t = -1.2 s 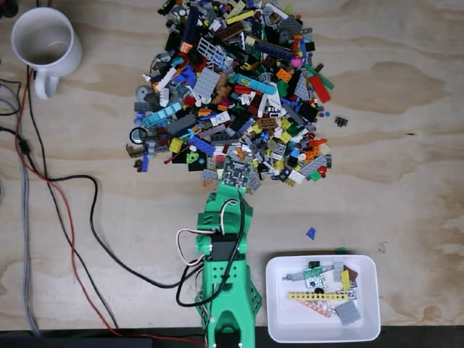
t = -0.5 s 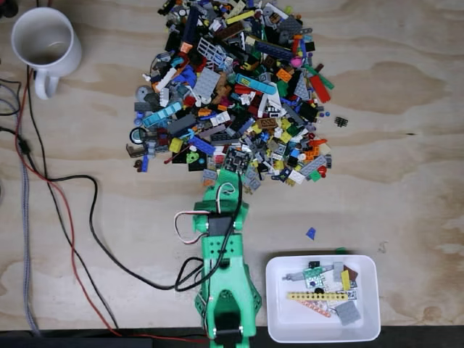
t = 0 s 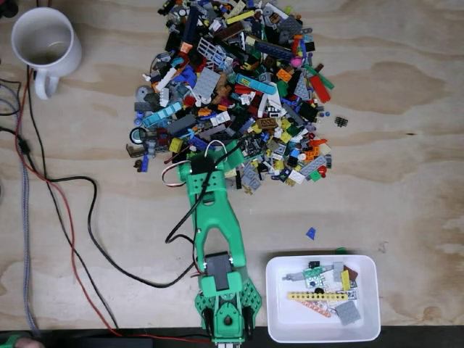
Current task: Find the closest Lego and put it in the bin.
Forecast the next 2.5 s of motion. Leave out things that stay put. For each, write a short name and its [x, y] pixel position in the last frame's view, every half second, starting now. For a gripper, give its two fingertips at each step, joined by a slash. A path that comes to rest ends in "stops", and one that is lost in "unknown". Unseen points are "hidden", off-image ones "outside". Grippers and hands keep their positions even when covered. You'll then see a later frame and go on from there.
gripper: [214, 183]/[211, 169] [215, 183]/[212, 172] [213, 186]/[212, 178] [213, 187]/[211, 181] [287, 215]/[285, 209] [336, 283]/[336, 276]

